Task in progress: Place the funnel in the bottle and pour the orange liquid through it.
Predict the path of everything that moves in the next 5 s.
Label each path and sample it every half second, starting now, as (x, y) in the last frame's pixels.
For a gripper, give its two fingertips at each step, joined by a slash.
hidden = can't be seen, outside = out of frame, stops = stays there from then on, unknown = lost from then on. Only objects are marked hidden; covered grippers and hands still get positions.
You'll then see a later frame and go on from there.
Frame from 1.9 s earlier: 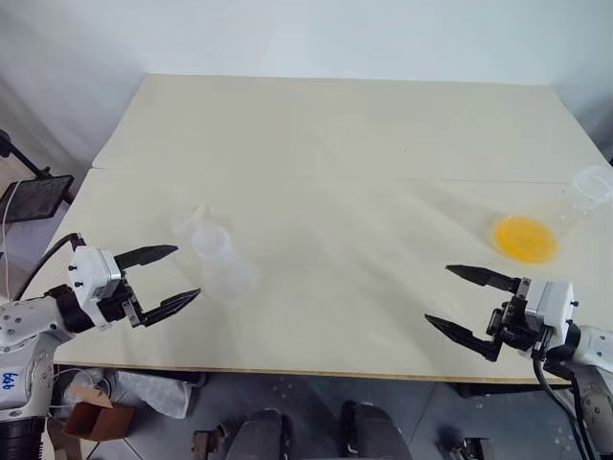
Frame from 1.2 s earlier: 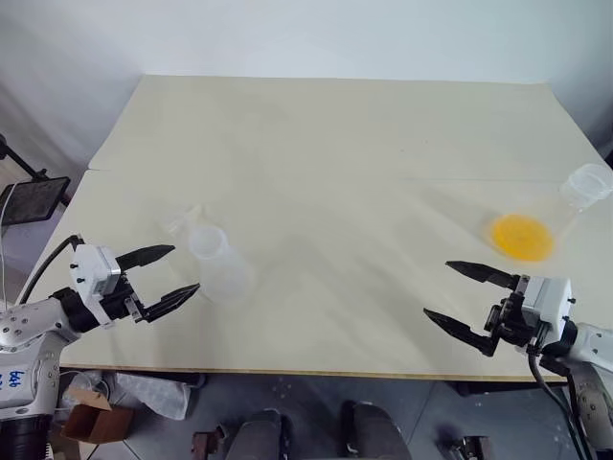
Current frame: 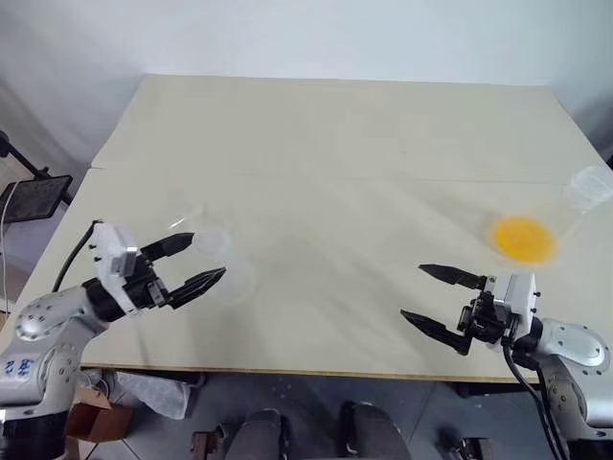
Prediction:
frosted plastic conical bottle: (224, 264) (224, 264) (226, 265) (321, 239) (348, 235) (347, 235) (351, 232) stops
small clear funnel: (191, 220) (191, 220) (191, 220) (191, 220) (194, 221) (196, 221) (194, 221) (194, 221) (194, 221) (201, 219) (209, 215)
left gripper: (195, 233)/(226, 268) (217, 233)/(239, 264) (225, 233)/(241, 256) (327, 208)/(339, 233) (358, 203)/(368, 239) (338, 210)/(348, 252) (190, 248)/(220, 274) (115, 270)/(157, 281) (154, 239)/(193, 246) (180, 224)/(206, 227) (196, 217)/(208, 216)
right gripper: (419, 266)/(400, 310) (423, 265)/(401, 308) (425, 263)/(401, 307) (460, 279)/(427, 319) (469, 276)/(428, 315) (459, 265)/(418, 304) (412, 244)/(385, 290) (395, 244)/(375, 291) (397, 249)/(377, 295) (401, 250)/(378, 295) (403, 251)/(378, 295)

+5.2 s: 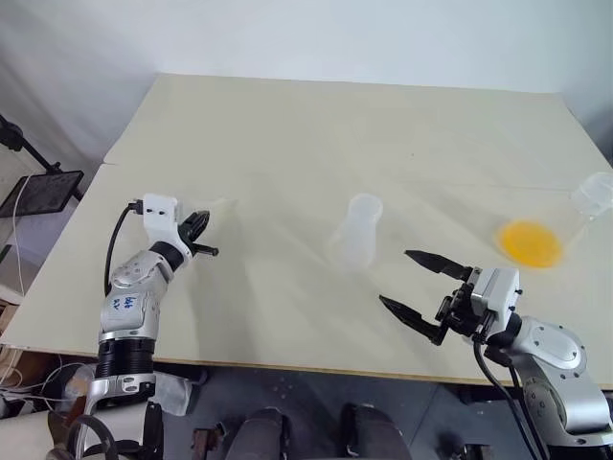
small clear funnel: (212, 214) (255, 196) (338, 170) (361, 187) (369, 198) (368, 198) (366, 198) stops
tall clear carafe: (554, 217) (554, 217) (554, 217) (554, 217) (554, 217) (554, 217) (554, 217) (554, 217) (554, 217) (546, 211) (497, 184)
left gripper: (202, 214)/(209, 211) (249, 200)/(254, 200) (324, 174)/(327, 179) (348, 192)/(349, 196) (371, 173)/(352, 218) (342, 178)/(335, 231) (308, 200)/(313, 246) (282, 218)/(295, 259) stops
right gripper: (404, 251)/(378, 295) (419, 254)/(390, 297) (450, 260)/(414, 301) (446, 259)/(409, 298) (449, 262)/(410, 300) (504, 260)/(466, 284) (564, 255)/(530, 262) (611, 241)/(578, 235) (610, 197)/(561, 196) (587, 186)/(553, 183) (527, 151)/(492, 160)

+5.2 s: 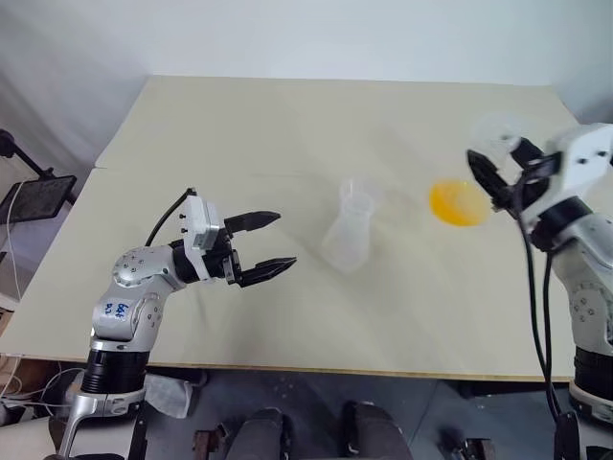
tall clear carafe: (477, 173) (454, 160) (439, 152) (430, 145) (425, 140) (426, 137) (429, 133) (432, 129) (436, 125) (439, 121) (442, 118)
right gripper: (503, 137)/(467, 150) (451, 132)/(418, 164) (416, 141)/(391, 179) (397, 143)/(379, 184) (389, 143)/(375, 185) (387, 144)/(375, 185) (388, 144)/(377, 184) (389, 143)/(379, 183) (391, 141)/(381, 181) stops

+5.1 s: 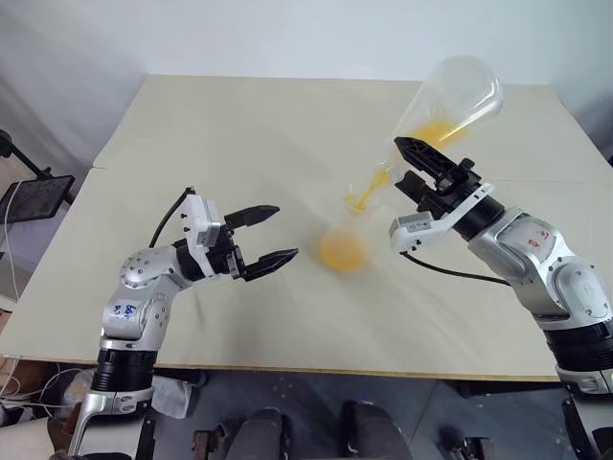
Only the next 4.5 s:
tall clear carafe: (443, 117) (443, 113) (443, 111) (445, 110) (450, 112) (463, 119) (529, 156) (530, 200) (533, 204) (533, 204)
left gripper: (281, 208)/(299, 249) (282, 204)/(301, 246) (284, 202)/(304, 244) (284, 201)/(305, 243) (284, 202)/(304, 244) (283, 204)/(302, 246) (281, 205)/(299, 246) (281, 202)/(299, 244) (273, 207)/(291, 249) (241, 225)/(258, 266)
right gripper: (394, 139)/(385, 177) (393, 138)/(385, 177) (393, 137)/(385, 176) (394, 138)/(386, 176) (416, 126)/(399, 162) (468, 95)/(430, 125) (571, 115)/(530, 119) (582, 163)/(540, 164) (595, 177)/(531, 184) (543, 240)/(507, 273)

